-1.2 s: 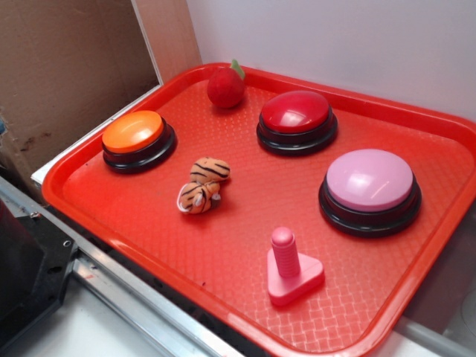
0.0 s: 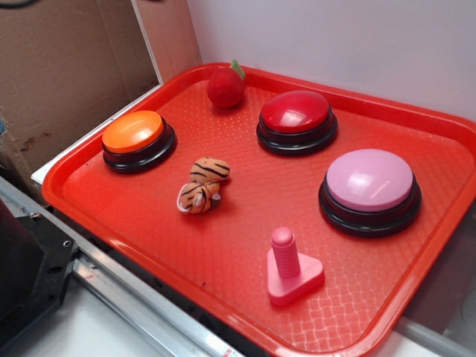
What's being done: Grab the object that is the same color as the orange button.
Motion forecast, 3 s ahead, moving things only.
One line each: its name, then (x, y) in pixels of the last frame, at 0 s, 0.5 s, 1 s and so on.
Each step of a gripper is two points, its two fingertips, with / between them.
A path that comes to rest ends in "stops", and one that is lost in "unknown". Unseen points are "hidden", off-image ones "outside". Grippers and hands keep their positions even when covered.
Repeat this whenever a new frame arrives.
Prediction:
orange striped plush tiger: (203, 186) (203, 186) (203, 186) (203, 186) (201, 181) (183, 137) (99, 58)
robot's right gripper: outside/(157, 1) (152, 61)/(190, 83) (149, 128)/(182, 153) (181, 157)/(212, 182) (192, 183)/(218, 205) (187, 160)/(205, 177) (86, 64)/(112, 76)

